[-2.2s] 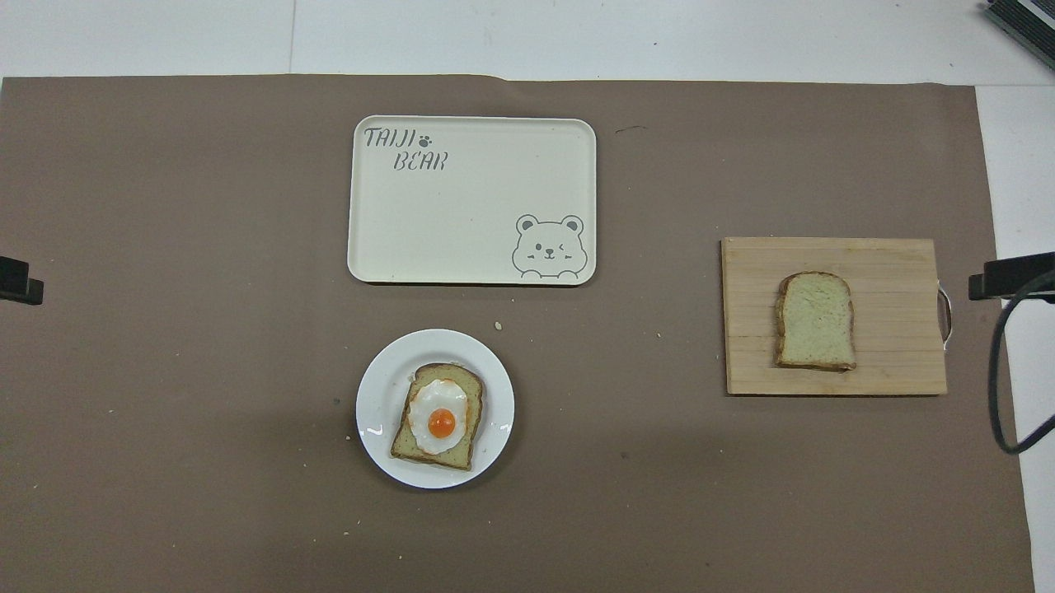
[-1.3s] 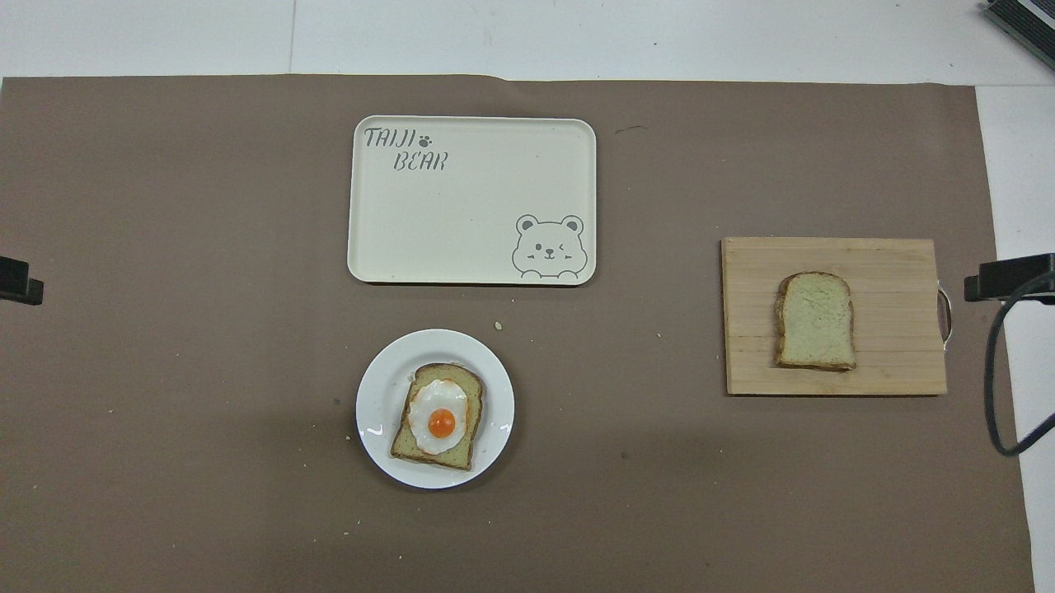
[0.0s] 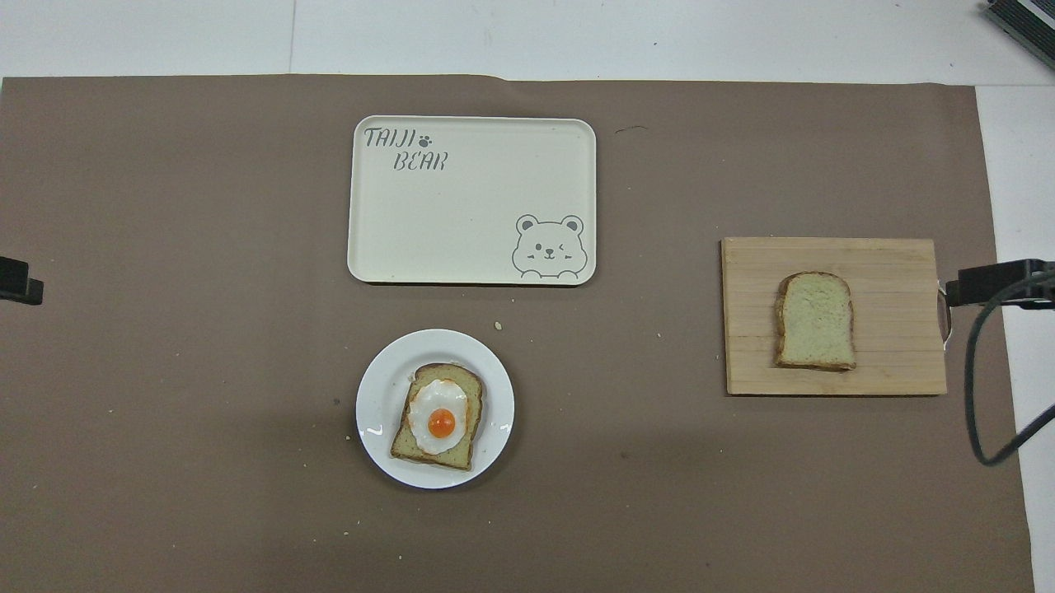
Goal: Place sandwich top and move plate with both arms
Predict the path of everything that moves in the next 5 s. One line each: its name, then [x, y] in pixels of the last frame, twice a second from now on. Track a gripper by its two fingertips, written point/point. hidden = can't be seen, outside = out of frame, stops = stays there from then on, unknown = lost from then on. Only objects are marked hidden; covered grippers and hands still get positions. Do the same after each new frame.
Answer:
robot's right gripper: [1053, 297]/[954, 293] [1051, 303]/[953, 298] [1051, 306]/[953, 301] [1019, 294]/[932, 290] [963, 283]/[892, 282] [913, 300]/[853, 297] [884, 319]/[829, 316] [869, 322]/[817, 319] [860, 326]/[825, 324] [846, 323]/[833, 322] [846, 309]/[842, 309]

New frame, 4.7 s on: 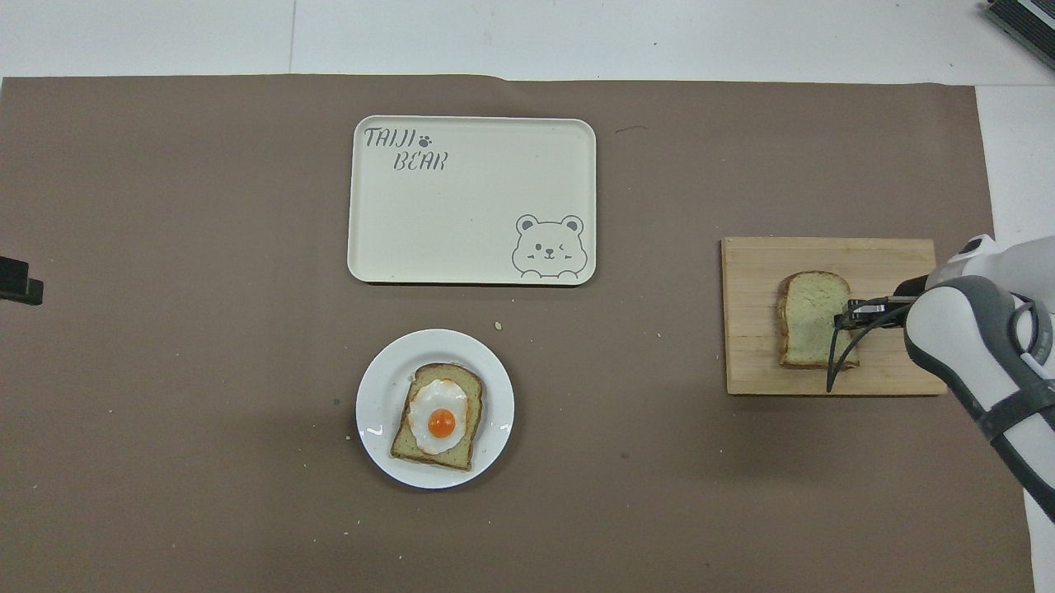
plain bread slice: [818, 320] [822, 301] [839, 298] [824, 306] [743, 318] [649, 342] [558, 369] [496, 387] [459, 404] [439, 415] [436, 418]
robot's left gripper: [26, 292]/outside [26, 292]/outside [26, 292]/outside [26, 292]/outside [26, 292]/outside [38, 293]/outside [66, 298]/outside [71, 302]/outside [80, 305]/outside [81, 306]/[7, 314] [98, 318]/[38, 316]
robot's right gripper: [844, 322]/[836, 321] [848, 302]/[844, 302] [874, 295]/[870, 295] [866, 302]/[862, 303] [777, 309]/[773, 310] [691, 330]/[686, 331] [592, 360]/[587, 361] [532, 385]/[527, 386] [480, 406]/[475, 407] [471, 413]/[466, 413] [469, 418]/[458, 419]

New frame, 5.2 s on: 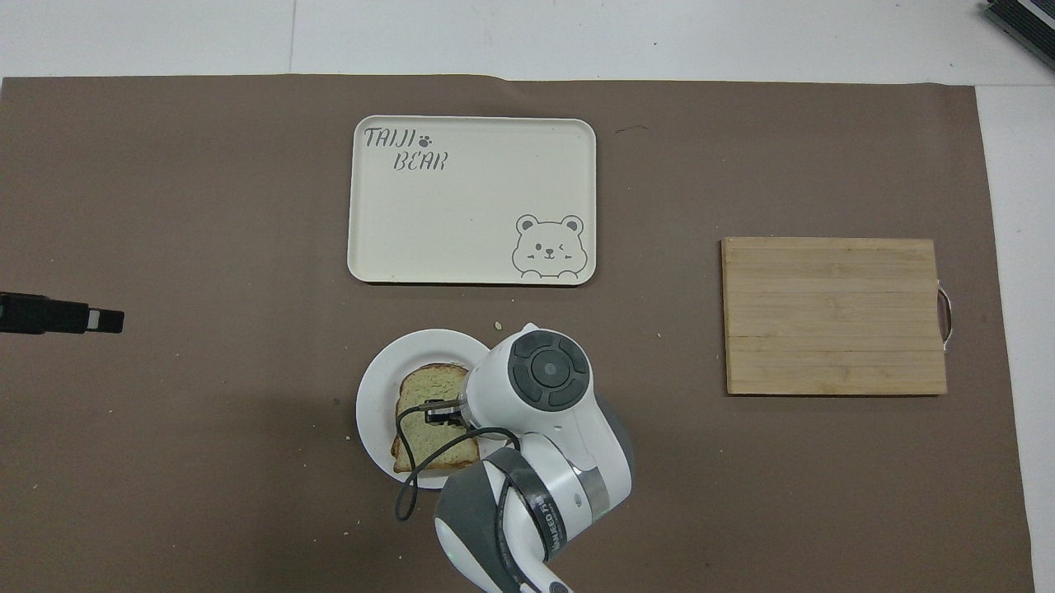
plain bread slice: [437, 418] [437, 418] [437, 418] [437, 418] [437, 420] [437, 419] [440, 416] [432, 405] [423, 369] [424, 304] [443, 234]
round white plate: [435, 409] [435, 409] [435, 409] [435, 409] [435, 409] [436, 409] [435, 407] [426, 396] [414, 363] [416, 300] [433, 232]
bread slice with fried egg: [438, 417] [438, 417] [438, 417] [438, 417] [438, 417] [439, 417] [438, 416] [430, 406] [419, 372] [421, 308] [440, 239]
robot's left gripper: [112, 320]/[60, 317] [196, 335]/[153, 330] [292, 364]/[253, 360] [366, 389]/[328, 388] [390, 401]/[356, 403] [388, 413]/[369, 412] [381, 411]/[377, 411] [371, 400]/[368, 400] [355, 371]/[352, 372] [351, 305]/[349, 307] [375, 238]/[373, 240]
robot's right gripper: [479, 416]/[450, 418] [545, 362]/[481, 362] [667, 316]/[597, 311] [773, 299]/[698, 293] [854, 283]/[776, 274] [923, 281]/[837, 272] [1024, 300]/[932, 288] outside/[984, 279] outside/[973, 289] outside/[982, 294] outside/[983, 297]

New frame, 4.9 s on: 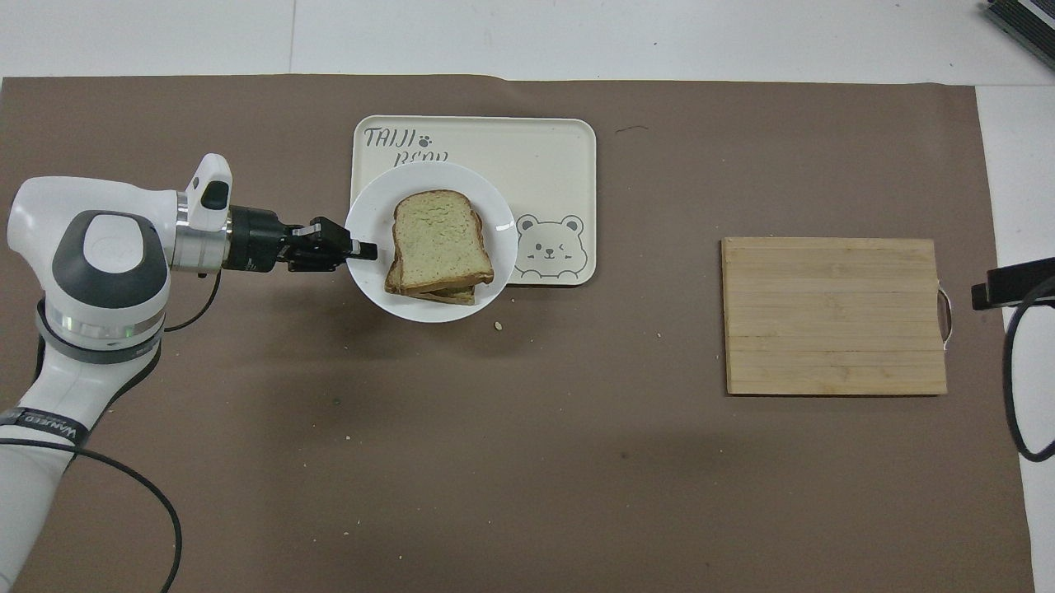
plain bread slice: [440, 242] [453, 215] [479, 201] [496, 193] stops
round white plate: [430, 241] [443, 213] [467, 199] [485, 191] stops
bread slice with fried egg: [437, 247] [449, 220] [475, 206] [492, 198] stops
robot's left gripper: [370, 251]/[367, 253] [383, 223]/[380, 225] [409, 199]/[407, 201] [433, 202]/[428, 205] [393, 172]/[361, 190] [320, 172]/[271, 189] [192, 176]/[123, 187] [130, 213]/[44, 219] [114, 243]/[23, 246] [74, 246]/outside [75, 249]/outside

